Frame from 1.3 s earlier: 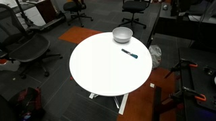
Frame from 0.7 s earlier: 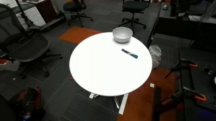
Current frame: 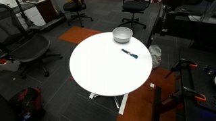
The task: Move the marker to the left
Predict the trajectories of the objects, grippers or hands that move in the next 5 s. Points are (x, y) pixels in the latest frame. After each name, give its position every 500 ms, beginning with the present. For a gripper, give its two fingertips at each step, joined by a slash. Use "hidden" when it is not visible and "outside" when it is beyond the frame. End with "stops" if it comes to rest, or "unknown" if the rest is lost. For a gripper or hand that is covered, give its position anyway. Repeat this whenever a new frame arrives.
gripper: (161, 27)/(162, 35) (157, 35)/(155, 42) (145, 35)/(141, 42) (141, 38)/(137, 45) (141, 42)/(136, 49) (138, 45)/(131, 51) (133, 45)/(127, 51) (131, 46)/(125, 52) (130, 49)/(125, 53) (127, 50)/(126, 52) (126, 51)/(125, 52)

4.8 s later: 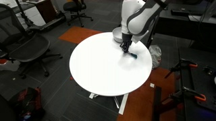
teal marker: (129, 53) (125, 56) (120, 58) (115, 61) (110, 66) (107, 68) stops
gripper: (127, 51)/(126, 52) (123, 52)/(122, 53) (118, 53)/(116, 55) (112, 56)/(110, 58) (108, 60)/(105, 61) (105, 63)/(103, 63) (106, 63)/(104, 64) (108, 62)/(103, 64) (111, 58)/(99, 62) (115, 51)/(103, 54) (121, 44)/(110, 47)

